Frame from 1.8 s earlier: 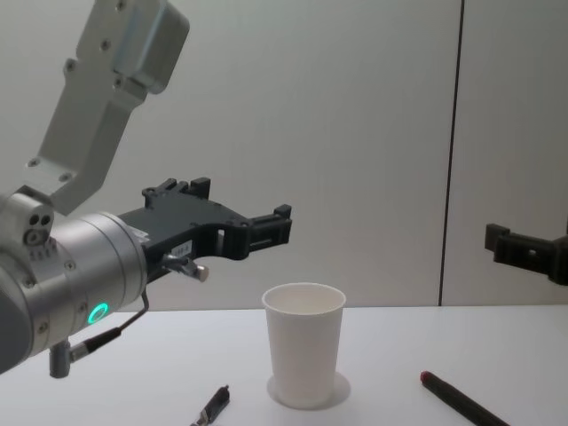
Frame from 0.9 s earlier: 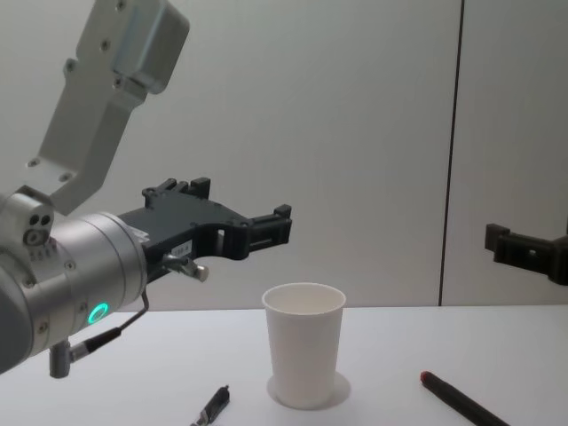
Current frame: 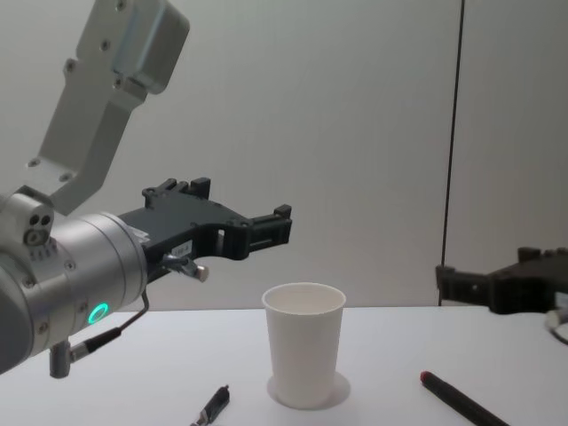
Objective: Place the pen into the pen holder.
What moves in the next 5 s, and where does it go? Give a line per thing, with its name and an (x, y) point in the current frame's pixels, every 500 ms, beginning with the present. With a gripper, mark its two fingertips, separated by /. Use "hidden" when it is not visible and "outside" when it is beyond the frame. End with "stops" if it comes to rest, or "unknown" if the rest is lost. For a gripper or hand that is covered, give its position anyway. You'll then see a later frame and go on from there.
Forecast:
black marker with red ends: (477, 412) (477, 412) (477, 412) (477, 412) (477, 412) (477, 412) (477, 412) (475, 413) (475, 409) (474, 395) (465, 344)
right gripper: (443, 275)/(524, 256) (425, 303)/(497, 276) (422, 330)/(485, 304) (412, 341)/(470, 316) (405, 355)/(458, 330) (401, 368)/(452, 343) (402, 377)/(446, 355) (411, 380)/(426, 369) (416, 371)/(429, 363) (419, 354)/(431, 347) (410, 299)/(422, 293)

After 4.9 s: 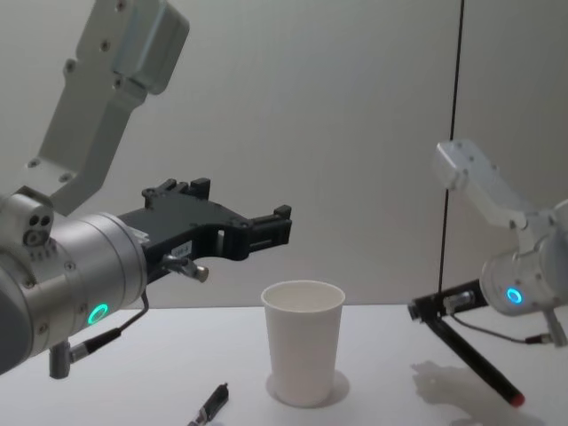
black marker with red ends: (469, 354) (448, 301) (414, 251) (368, 221) (339, 214) (322, 215) (312, 220) (313, 232) (312, 235) (313, 238) (317, 270)
right gripper: (413, 311)/(425, 304) (397, 252)/(411, 245) (368, 196)/(384, 190) (331, 162)/(347, 157) (307, 152)/(323, 149) (291, 151)/(308, 148) (282, 156)/(300, 152) (283, 166)/(301, 163) (284, 169)/(302, 166) (284, 165)/(306, 162) (277, 165)/(312, 160)

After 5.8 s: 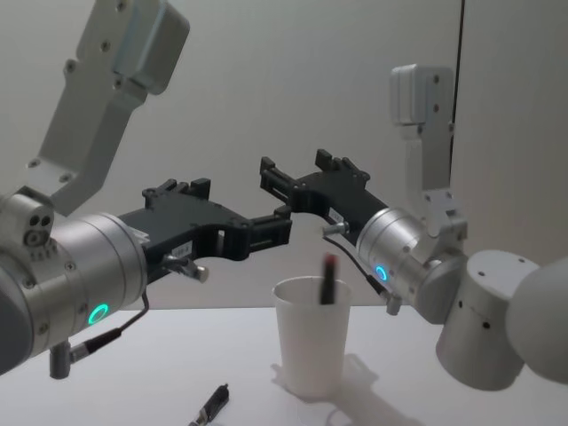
black marker with red ends: (324, 320) (322, 322) (318, 323) (306, 323) stops
left gripper: (202, 185)/(284, 212) (202, 185)/(284, 212) (202, 185)/(284, 212) (202, 185)/(284, 212) (202, 185)/(284, 212) (202, 185)/(284, 212) (202, 185)/(284, 212) (202, 185)/(284, 212) (202, 185)/(284, 213) (197, 200)/(278, 228) (175, 247)/(255, 277)
right gripper: (266, 165)/(322, 157) (271, 166)/(332, 157) (274, 166)/(338, 156) (288, 174)/(350, 163) (328, 176)/(390, 165) (382, 187)/(447, 175) (435, 220)/(502, 203) (473, 254)/(542, 232) (494, 277)/(562, 251) (502, 285)/(566, 260) (504, 288)/(566, 263)

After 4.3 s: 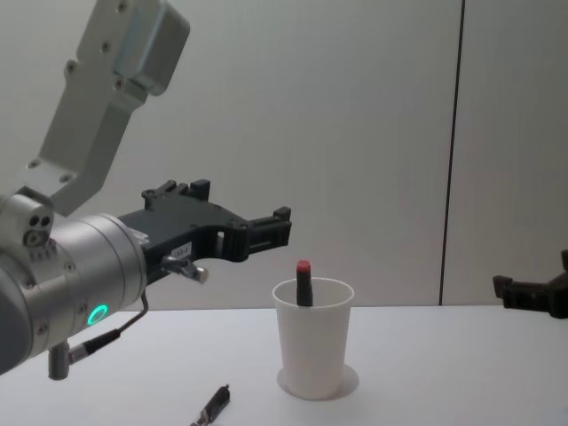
black and clear click pen: (201, 421) (201, 421) (201, 421) (201, 421) (201, 421) (201, 421) (201, 421) (201, 421) (201, 421) (206, 422) (217, 424)
left gripper: (202, 186)/(284, 214) (188, 219)/(269, 248) (155, 288)/(233, 319) (136, 352)/(213, 382) (130, 367)/(202, 390) (140, 380)/(211, 403) (151, 393)/(219, 416) (161, 406)/(226, 424) (166, 419)/(228, 424) (168, 424)/(220, 424) (179, 424)/(201, 424)

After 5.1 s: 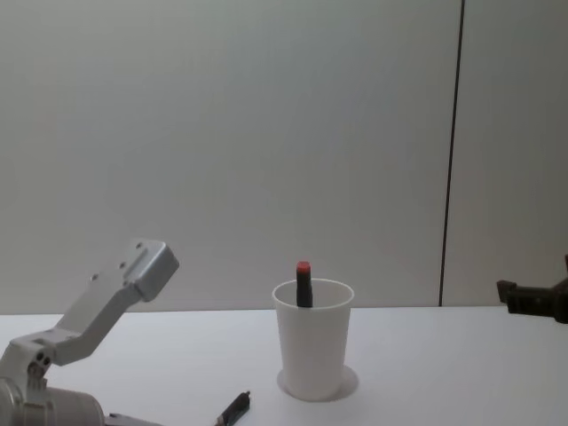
black and clear click pen: (219, 424) (205, 408) (188, 379) (173, 328) (195, 274) (242, 231) (302, 230) (361, 231) (393, 247) (406, 248) (417, 249)
left gripper: (182, 424)/(197, 424) (174, 414)/(188, 418) (160, 388)/(173, 394) (141, 338)/(156, 345) (157, 288)/(173, 296) (198, 248)/(216, 258) (254, 248)/(272, 259) (309, 250)/(328, 261) (339, 263)/(357, 275) (352, 264)/(370, 277) (362, 265)/(379, 277)

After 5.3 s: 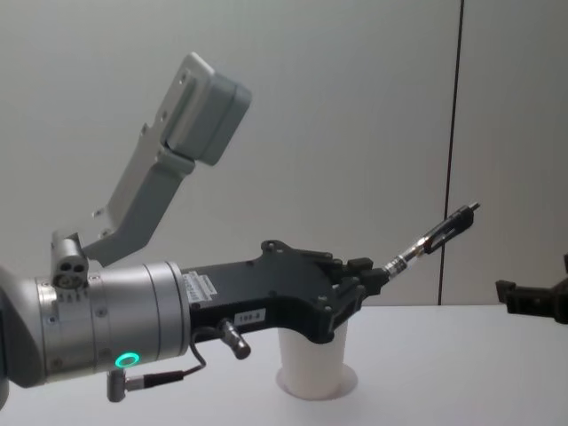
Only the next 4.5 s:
right gripper: (503, 289)/(566, 263) (501, 286)/(566, 260) (502, 285)/(555, 270) (503, 284)/(543, 281) (497, 274)/(527, 283) (476, 250)/(503, 275) (450, 233)/(479, 270) (437, 226)/(464, 274) (424, 214)/(450, 269) (418, 204)/(443, 261)

